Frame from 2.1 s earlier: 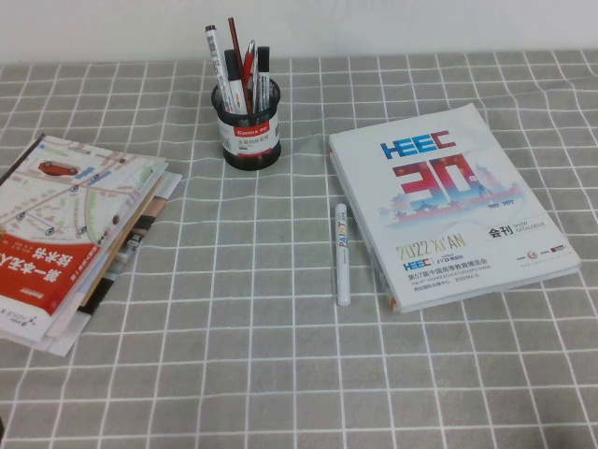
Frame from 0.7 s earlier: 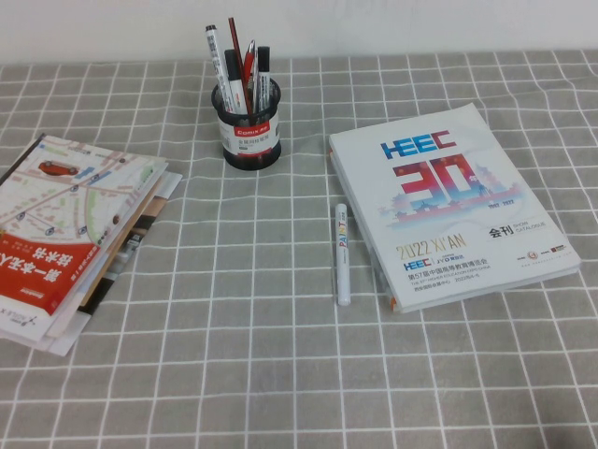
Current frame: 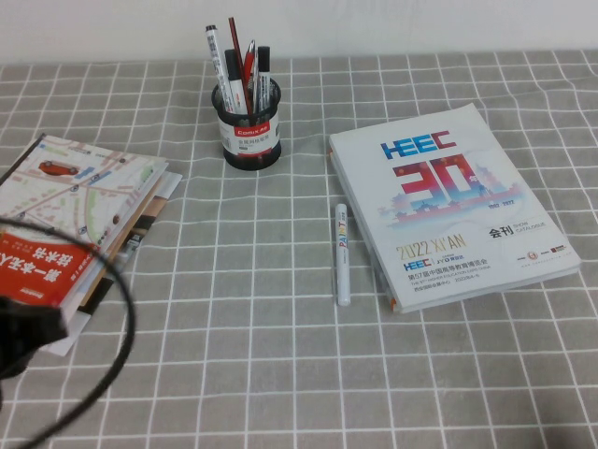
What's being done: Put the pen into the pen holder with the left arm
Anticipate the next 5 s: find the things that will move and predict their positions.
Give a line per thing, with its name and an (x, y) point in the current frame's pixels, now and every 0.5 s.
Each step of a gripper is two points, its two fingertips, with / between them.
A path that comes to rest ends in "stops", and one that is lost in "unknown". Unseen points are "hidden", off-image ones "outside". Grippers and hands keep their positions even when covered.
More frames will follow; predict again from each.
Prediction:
white paint marker pen: (342, 254) (342, 254) (342, 254) (342, 254) (342, 254) (337, 254) (334, 216) (314, 112) (282, 75) (248, 53) (209, 45)
robot's left gripper: (45, 323)/(45, 323) (200, 272)/(200, 272) (334, 262)/(334, 262) (347, 243)/(365, 250) (339, 250)/(359, 257) (333, 261)/(346, 265) (324, 221)/(333, 225) (306, 112)/(316, 116) (281, 83)/(292, 88) (189, 35)/(200, 37) (183, 40)/(193, 41)

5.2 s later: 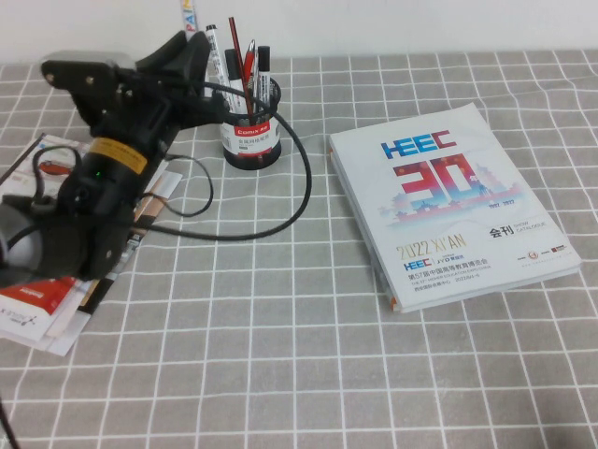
white paint marker pen: (193, 41) (217, 40) (237, 41) (240, 51) (242, 59) (244, 66) (246, 74) (255, 90) stops
robot's left gripper: (191, 40)/(201, 40) (224, 25)/(232, 26) (235, 40)/(243, 41) (239, 48)/(247, 49) (234, 57)/(241, 58) (233, 61)/(241, 61) (228, 65)/(244, 66) (236, 25)/(246, 27) (186, 24)/(186, 24) (57, 171)/(57, 171) (39, 243)/(39, 243)

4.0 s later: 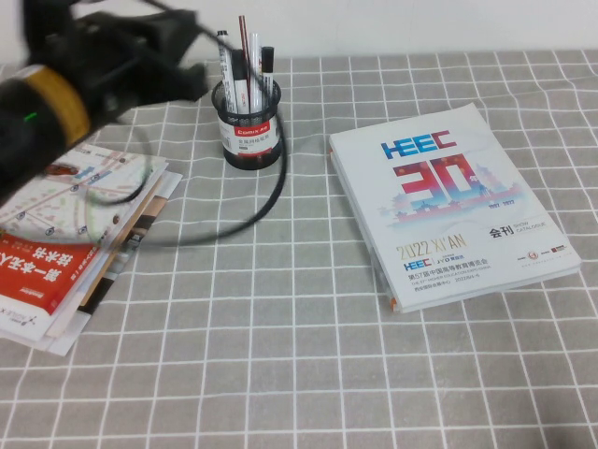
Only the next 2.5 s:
robot's left gripper: (186, 24)/(186, 24) (57, 171)/(57, 171) (39, 243)/(39, 243) outside outside outside

